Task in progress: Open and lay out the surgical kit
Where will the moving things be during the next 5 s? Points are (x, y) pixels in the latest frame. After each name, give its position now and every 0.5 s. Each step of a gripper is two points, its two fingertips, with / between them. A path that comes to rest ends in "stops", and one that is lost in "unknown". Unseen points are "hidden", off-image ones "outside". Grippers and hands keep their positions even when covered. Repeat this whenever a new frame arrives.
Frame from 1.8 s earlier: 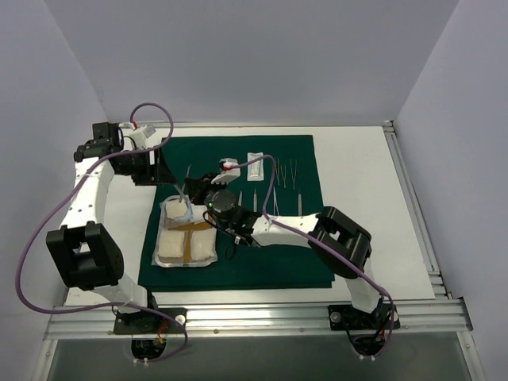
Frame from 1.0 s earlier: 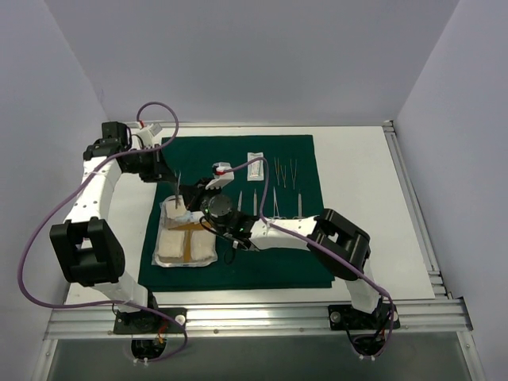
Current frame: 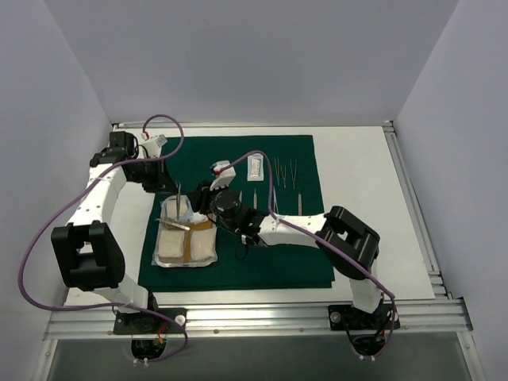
steel tweezers: (179, 200) hidden hidden hidden hidden (305, 165) (305, 172) stops
robot's left gripper: (178, 191)/(178, 191) (175, 187)/(175, 187) (174, 185)/(174, 185) (168, 185)/(184, 181) (166, 183)/(183, 181) (165, 185)/(182, 183) (166, 185)/(183, 183) (167, 186)/(183, 183) (168, 186)/(184, 183) (160, 190)/(178, 189) (114, 210)/(131, 204)
robot's right gripper: (188, 193)/(195, 191) (169, 196)/(178, 193) (178, 199)/(178, 199) (213, 194)/(213, 194) (285, 162)/(285, 162) (302, 170)/(303, 170) (304, 178)/(304, 178) (304, 179)/(305, 179) (304, 179)/(306, 180) (303, 166)/(310, 167) (194, 193)/(197, 191)

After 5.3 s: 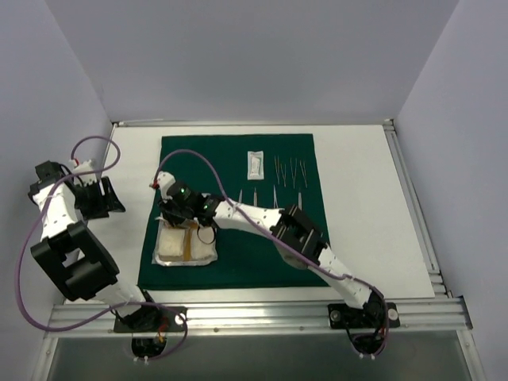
long steel tweezers: (173, 224) (173, 224) (177, 212) (186, 191) (191, 172) (187, 161) (188, 158) (189, 159) hidden hidden (251, 163)
robot's left gripper: (109, 216)/(125, 210) (113, 218)/(128, 212) (114, 218)/(130, 212) (124, 206)/(138, 204) (177, 186)/(188, 194) (188, 178)/(194, 183) (192, 178)/(192, 178) (186, 182)/(186, 182) (190, 187)/(190, 187) (181, 183)/(198, 192) (172, 183)/(194, 194)
robot's right gripper: (164, 217)/(167, 213) (162, 223)/(165, 220) (165, 223)/(165, 222) (155, 187)/(155, 187) (186, 159)/(186, 159) (185, 152)/(185, 152) (186, 151)/(186, 151) (184, 159)/(191, 159) (191, 162)/(195, 163) (204, 162)/(204, 162) (254, 151)/(255, 151)

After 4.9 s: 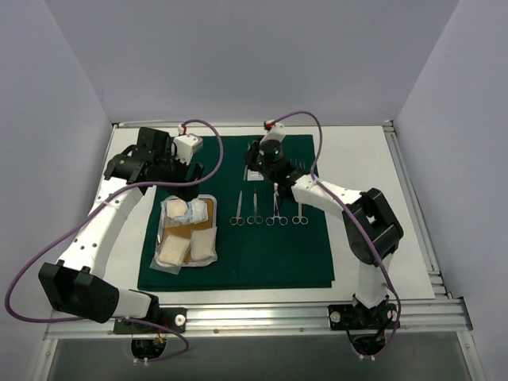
long steel tweezers: (246, 161) (263, 168) (273, 169) (271, 167) (270, 165) hidden hidden hidden (217, 148) (218, 148) hidden
robot's left gripper: (176, 183)/(197, 194) (166, 186)/(188, 194) (169, 190)/(190, 197) (171, 191)/(191, 198) (191, 183)/(204, 189) (212, 162)/(221, 173) (223, 158)/(228, 167) (225, 162)/(225, 162) (219, 164)/(219, 164) (219, 165)/(220, 165) (190, 166)/(211, 179)
robot's right gripper: (245, 154)/(245, 154) (260, 158)/(260, 158) (269, 163)/(270, 163) (267, 160)/(267, 160) (253, 146)/(253, 146) (224, 132)/(224, 131) (219, 135)/(219, 135) (216, 137)/(216, 137) (212, 146)/(219, 145) (216, 145)/(216, 145) (251, 126)/(251, 126)

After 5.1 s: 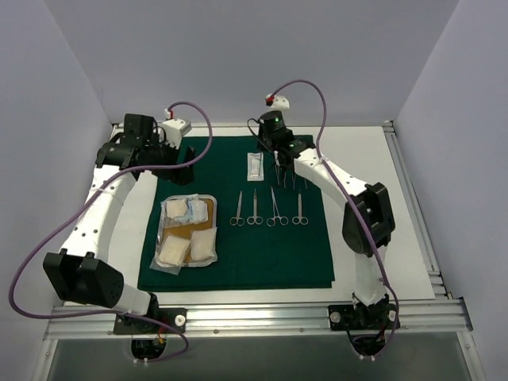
robot's left gripper: (171, 168)/(194, 179) (158, 178)/(181, 187) (158, 179)/(181, 187) (158, 179)/(181, 187) (158, 180)/(181, 187) (157, 180)/(179, 188) (157, 182)/(179, 189) (157, 182)/(180, 189) (157, 182)/(179, 189) (158, 182)/(180, 190) (142, 200)/(165, 203)
robot's right gripper: (259, 138)/(259, 138) (265, 161)/(265, 161) (267, 166)/(267, 166) (267, 164)/(269, 165) (264, 163)/(268, 163) (263, 154)/(267, 154) (269, 167)/(271, 167) (269, 168)/(270, 168) (268, 167)/(270, 167) (263, 169)/(270, 169) (202, 173)/(215, 168)

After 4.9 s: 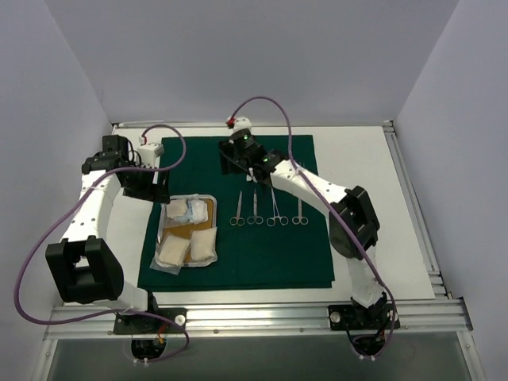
robot's left gripper: (147, 197)/(169, 201) (143, 208)/(163, 209) (145, 211)/(164, 212) (145, 212)/(165, 213) (144, 212)/(162, 213) (152, 200)/(164, 200) (162, 201)/(169, 202) (160, 197)/(168, 197) (159, 202)/(166, 202) (161, 205)/(168, 206) (161, 205)/(169, 206)
robot's right gripper: (223, 164)/(238, 161) (193, 194)/(201, 191) (188, 189)/(193, 187) (191, 193)/(193, 192) (195, 192)/(197, 192) (194, 192)/(197, 191) (194, 192)/(197, 192) (197, 186)/(204, 184) (188, 191)/(194, 189) (192, 200)/(197, 199) (189, 205)/(193, 205)

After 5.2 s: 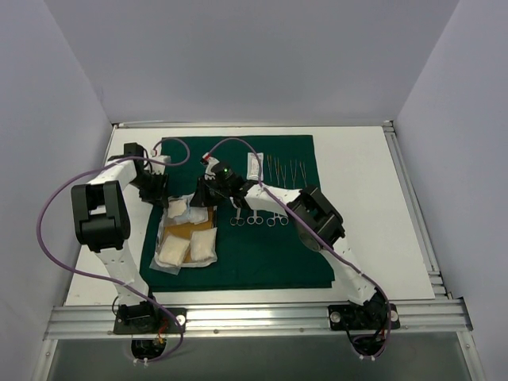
small clear packet of cotton: (179, 209) (180, 208) (185, 193) (193, 171) (204, 161) (216, 151) stops
robot's left gripper: (161, 205)/(169, 206) (159, 205)/(169, 206) (147, 193)/(160, 194) (140, 195)/(154, 196) stops
robot's right gripper: (189, 205)/(189, 204) (191, 203)/(191, 203) (182, 182)/(182, 182) (194, 118)/(194, 118) (207, 157)/(207, 157) (225, 149)/(225, 149) (227, 148)/(227, 148) (233, 147)/(237, 148) (222, 155)/(229, 154) (228, 162)/(229, 161) (236, 157)/(237, 156)

